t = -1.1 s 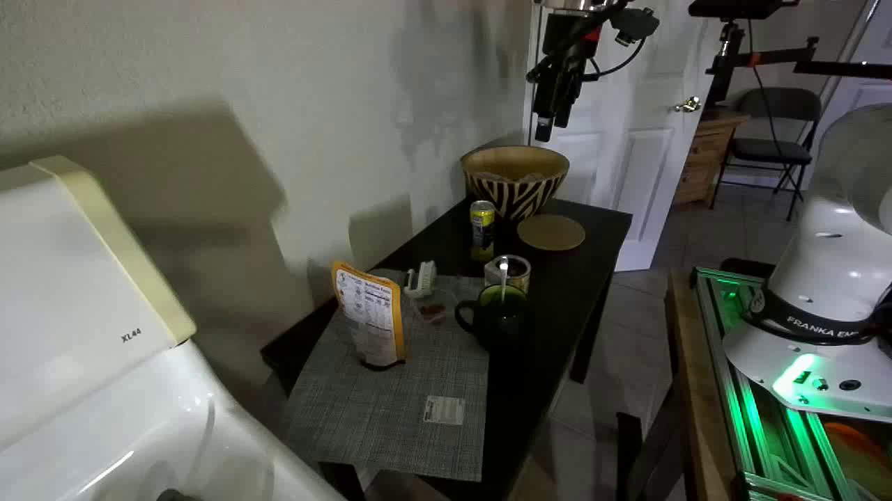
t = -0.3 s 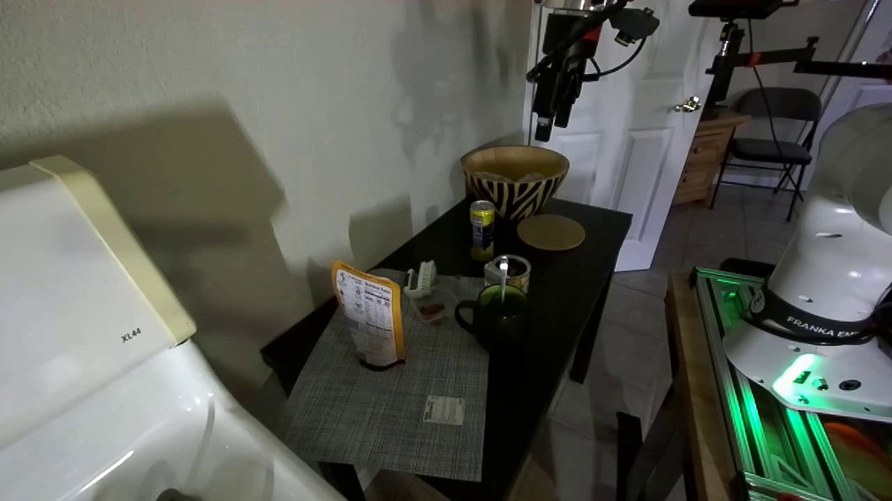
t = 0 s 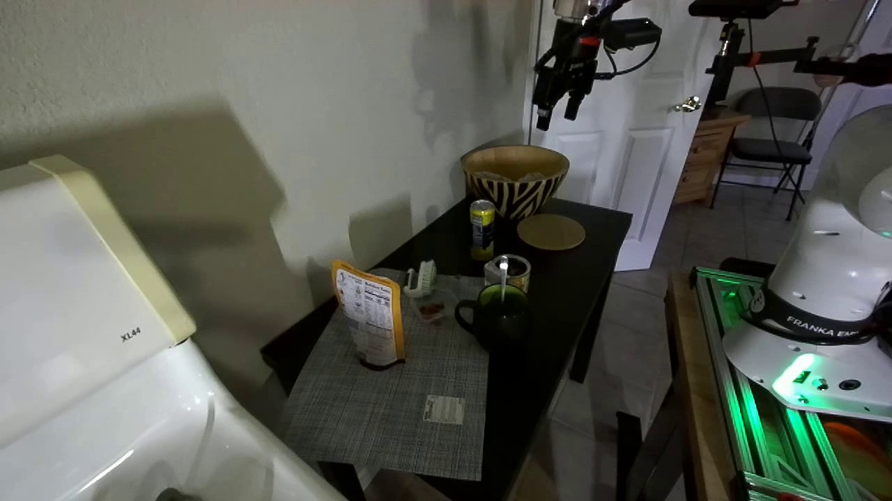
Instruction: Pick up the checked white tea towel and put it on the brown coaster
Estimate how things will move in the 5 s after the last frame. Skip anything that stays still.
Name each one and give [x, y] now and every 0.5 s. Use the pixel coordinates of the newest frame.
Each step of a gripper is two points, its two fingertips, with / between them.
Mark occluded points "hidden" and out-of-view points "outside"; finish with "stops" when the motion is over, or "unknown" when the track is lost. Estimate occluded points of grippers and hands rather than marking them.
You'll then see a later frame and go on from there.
gripper: [568, 120]/[544, 130] [586, 105]/[561, 116] [573, 103]/[545, 114] [566, 124]/[544, 140] [552, 137]/[533, 155] [540, 142]/[523, 159] [528, 165]/[513, 175] [521, 177]/[510, 187] [525, 192]/[512, 203] [531, 183]/[525, 187] [539, 167]/[537, 168]

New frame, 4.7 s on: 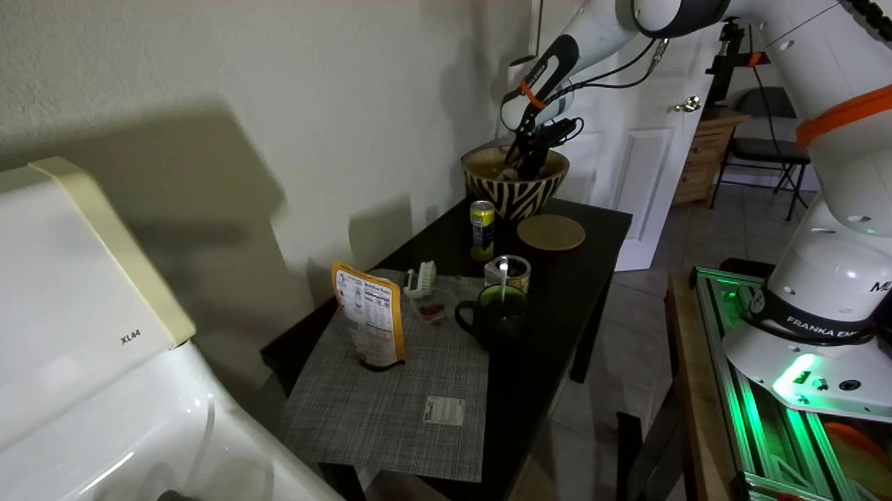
checked white tea towel: [517, 186] [522, 168] [525, 139] [556, 155] [587, 170] [615, 188] [599, 219] [597, 223] [589, 222] [575, 217] [570, 221]
gripper: [536, 182]/[534, 184] [539, 150]/[538, 151] [539, 109]/[537, 110] [535, 65]/[534, 66] [589, 72]/[588, 73] [624, 153]/[623, 155] [608, 187]/[607, 189] [595, 192]/[594, 194] [584, 191]/[583, 193] [572, 178]/[572, 181] [575, 185]/[576, 201]

